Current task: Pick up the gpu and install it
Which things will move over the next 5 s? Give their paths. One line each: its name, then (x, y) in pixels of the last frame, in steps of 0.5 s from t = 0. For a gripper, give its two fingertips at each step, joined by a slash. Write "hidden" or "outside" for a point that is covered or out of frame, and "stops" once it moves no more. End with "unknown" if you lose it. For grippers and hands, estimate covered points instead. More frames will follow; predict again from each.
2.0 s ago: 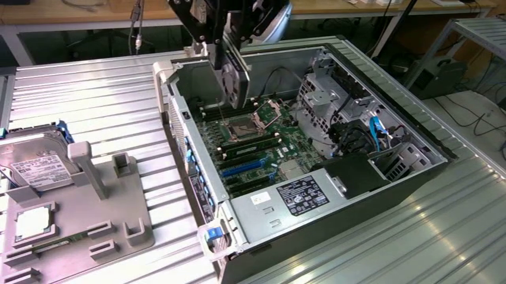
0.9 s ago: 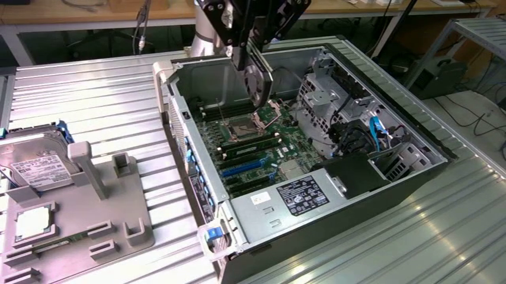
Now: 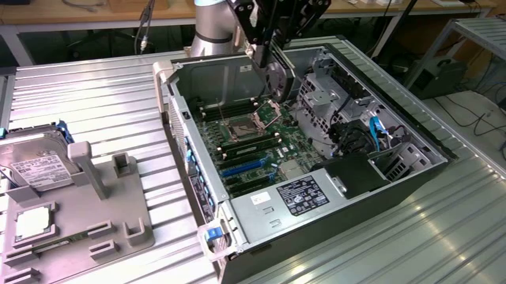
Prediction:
graphics card with black fan: (270, 61) (278, 59) (286, 58) (291, 57) (295, 57) (300, 56) (304, 56) stops
gripper: (272, 62)/(261, 64) (280, 61)/(269, 62) (289, 59)/(279, 61) (296, 58)/(286, 60) (302, 58)/(292, 60) (307, 58)/(298, 59) stops

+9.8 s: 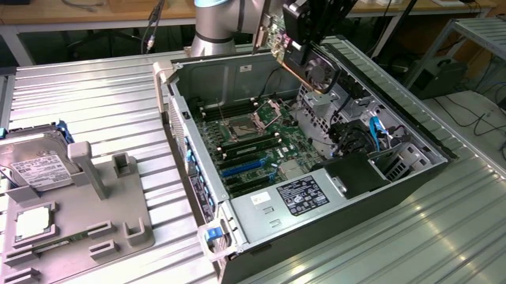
graphics card with black fan: (300, 56) (299, 56) (297, 55) (296, 55) (294, 55) (293, 55) (292, 55) (290, 55) stops

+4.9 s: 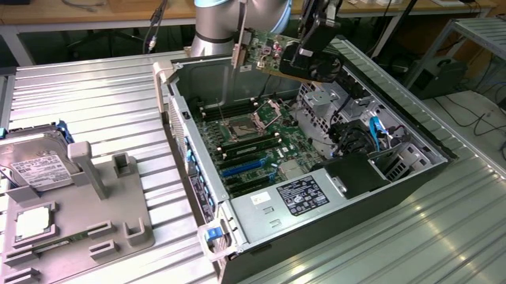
graphics card with black fan: (288, 56) (288, 56) (288, 56) (288, 57) (288, 58) (290, 59) (291, 60) (293, 61) (294, 62) (295, 64) (295, 66)
gripper: (298, 58)/(299, 65) (298, 58)/(299, 66) (297, 59)/(300, 66) (297, 59)/(300, 66) (297, 60)/(301, 67) (297, 60)/(301, 67) (298, 60)/(303, 68) (302, 60)/(307, 68) stops

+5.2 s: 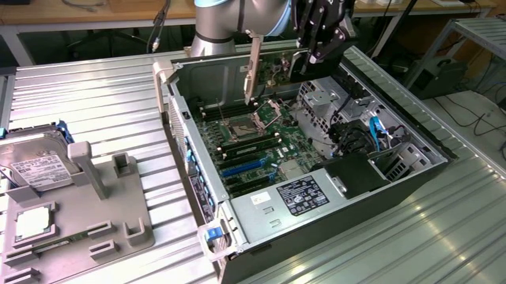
graphics card with black fan: (294, 67) (293, 67) (291, 68) (290, 69) (289, 70) (288, 70) (287, 71) (287, 72) stops
gripper: (301, 64)/(307, 71) (301, 65)/(306, 73) (299, 67)/(304, 74) (298, 68)/(303, 75) (297, 68)/(302, 76) (296, 69)/(301, 76) (295, 70)/(300, 77) (294, 70)/(300, 77) (294, 71)/(299, 78) stops

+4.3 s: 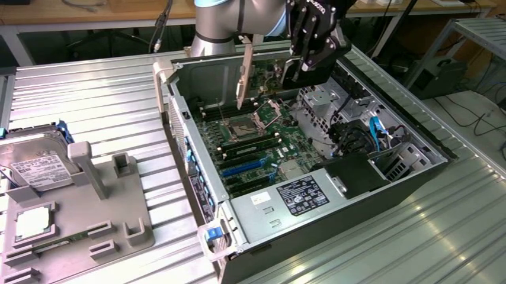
graphics card with black fan: (286, 73) (286, 75) (285, 77) (285, 78) (285, 80) (285, 81) (284, 83) (284, 84) (283, 85) (282, 88) (281, 90)
gripper: (294, 71)/(299, 79) (294, 73)/(299, 80) (293, 75)/(298, 83) (292, 77)/(297, 84) (292, 79)/(297, 86) (291, 80)/(296, 87) (290, 82)/(296, 89) (290, 84)/(295, 91) (289, 85)/(294, 93) (288, 87)/(293, 95) (287, 91)/(292, 98)

